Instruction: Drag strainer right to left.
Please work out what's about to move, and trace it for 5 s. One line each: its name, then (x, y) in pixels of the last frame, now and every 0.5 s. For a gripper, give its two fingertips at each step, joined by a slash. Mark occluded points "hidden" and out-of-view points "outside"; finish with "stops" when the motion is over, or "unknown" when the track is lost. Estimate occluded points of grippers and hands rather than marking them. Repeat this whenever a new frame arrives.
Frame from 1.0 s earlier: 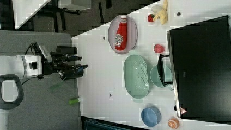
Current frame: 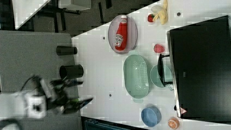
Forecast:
green oval strainer: (136, 76) (136, 76) (136, 76) (136, 76) (133, 76) (129, 76) (122, 79) (115, 79) (108, 79) (103, 79) (99, 80)
black robot gripper: (83, 83)/(93, 98) (102, 78)/(109, 93) (120, 73)/(126, 88) (139, 68)/(142, 82) (133, 70)/(136, 83) (126, 71)/(129, 85) (119, 73)/(121, 87) (114, 74)/(115, 86) (109, 74)/(110, 86) (105, 75)/(105, 86) (100, 75)/(101, 86)

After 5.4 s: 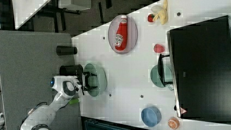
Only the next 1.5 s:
black robot gripper: (97, 75)/(97, 87) (88, 72)/(93, 87) (78, 69)/(88, 87) (70, 66)/(84, 88)

